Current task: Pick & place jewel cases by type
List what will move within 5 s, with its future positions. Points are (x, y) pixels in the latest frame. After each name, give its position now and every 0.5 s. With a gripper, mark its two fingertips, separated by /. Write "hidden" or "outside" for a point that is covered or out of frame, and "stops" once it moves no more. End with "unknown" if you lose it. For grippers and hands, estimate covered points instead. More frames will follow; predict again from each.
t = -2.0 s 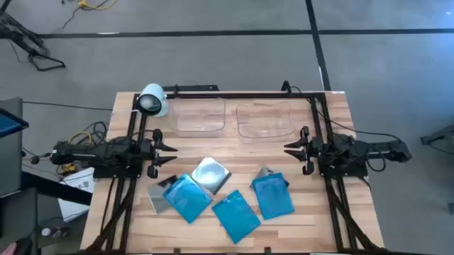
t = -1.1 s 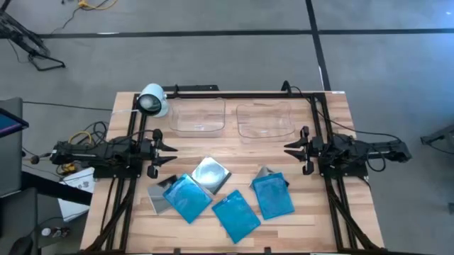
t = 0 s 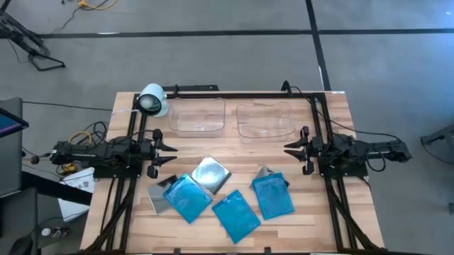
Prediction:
robot's left gripper: (177, 151)/(177, 157) (177, 151)/(176, 156) (173, 145)/(171, 150) (148, 140)/(146, 147) (172, 154)/(169, 161) (198, 181)/(195, 188) (187, 204)/(186, 210) (181, 211)/(180, 217) (179, 214)/(177, 220) (177, 223)/(176, 229) (176, 214)/(174, 220)
robot's right gripper: (284, 151)/(284, 147) (284, 150)/(284, 147) (290, 142)/(290, 139) (295, 134)/(295, 130) (267, 141)/(267, 137) (249, 170)/(248, 165) (235, 186)/(233, 182) (219, 194)/(218, 190) (213, 195)/(212, 191) stops

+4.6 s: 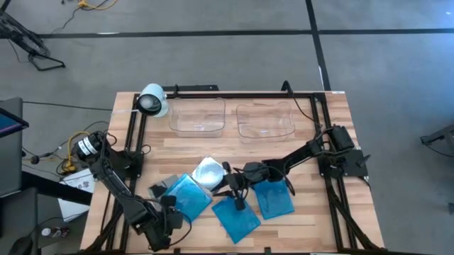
robot's left gripper: (177, 223)/(176, 229) (174, 212)/(173, 217) (175, 208)/(174, 213) (177, 208)/(175, 212) (176, 210)/(175, 214) (178, 209)/(177, 213) stops
robot's right gripper: (213, 196)/(212, 192) (213, 196)/(212, 192) (213, 194)/(212, 190) (209, 190)/(209, 187) (202, 194)/(201, 190) (202, 194)/(202, 190) (203, 194)/(202, 190) (203, 189)/(203, 185) (204, 188)/(204, 185) (203, 185)/(203, 184) (206, 181)/(206, 181)

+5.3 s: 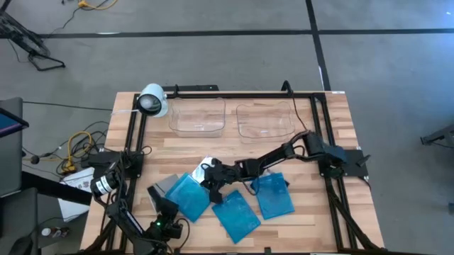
blue jewel case: (189, 197) (187, 198) (187, 198) (188, 199) (187, 199) (186, 198) (187, 199) (197, 199) (209, 181) (211, 162) (198, 130)
robot's left gripper: (179, 207)/(179, 211) (180, 207)/(179, 211) (181, 207)/(181, 211) (182, 208)/(182, 210) (179, 205)/(179, 208) (180, 205)/(180, 207) (180, 205)/(180, 207) (189, 206)/(189, 208) (204, 189)/(204, 191) (210, 168)/(210, 170) (194, 131)/(194, 133)
robot's right gripper: (201, 185)/(201, 185) (199, 186)/(199, 186) (199, 188)/(199, 188) (199, 188)/(199, 188) (198, 186)/(198, 186) (203, 178)/(203, 178) (209, 177)/(209, 177) (222, 165)/(222, 165) (254, 163)/(254, 163) (269, 173)/(269, 173) (271, 178)/(271, 178)

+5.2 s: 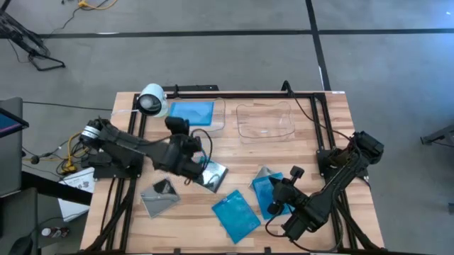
blue jewel case: (191, 114) (193, 108) (197, 110) (200, 110) hidden hidden hidden hidden (196, 115) (199, 121) (199, 121)
robot's left gripper: (188, 120)/(188, 122) (193, 113)/(193, 115) (202, 109)/(202, 111) (200, 108)/(200, 110) (199, 106)/(199, 108) (201, 105)/(201, 107) (198, 109)/(198, 111) (196, 112)/(197, 115) (197, 111)/(197, 118) (197, 116)/(197, 123) (203, 124)/(203, 131)

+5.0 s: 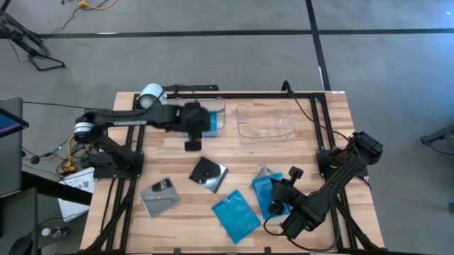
robot's left gripper: (203, 124)/(203, 131) (194, 173)/(194, 181) (194, 199)/(194, 207) (216, 217)/(215, 223) (223, 225)/(221, 230) (224, 223)/(221, 227) (226, 220)/(222, 224) (227, 212)/(224, 215) (227, 209)/(224, 212) stops
robot's right gripper: (271, 179)/(271, 179) (260, 188)/(260, 188) (247, 200)/(247, 200) (246, 205)/(246, 205) stops

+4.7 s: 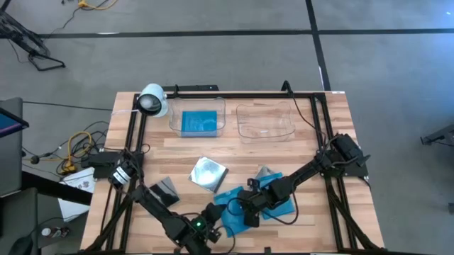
robot's left gripper: (227, 207)/(225, 210) (225, 210)/(223, 212) (221, 211)/(218, 214) (221, 211)/(218, 214) (220, 211)/(218, 214) (220, 211)/(218, 214) (221, 212)/(218, 215) (222, 212)/(220, 216) (223, 215)/(220, 218) (229, 213)/(226, 216) (229, 208)/(227, 211)
robot's right gripper: (242, 206)/(242, 206) (243, 206)/(243, 206) (253, 202)/(253, 202) (253, 203)/(253, 203) (252, 202)/(252, 202) (254, 202)/(254, 202) (253, 203)/(253, 203) (254, 203)/(254, 203) (254, 204)/(254, 204) (251, 206)/(251, 206) (250, 206)/(250, 206)

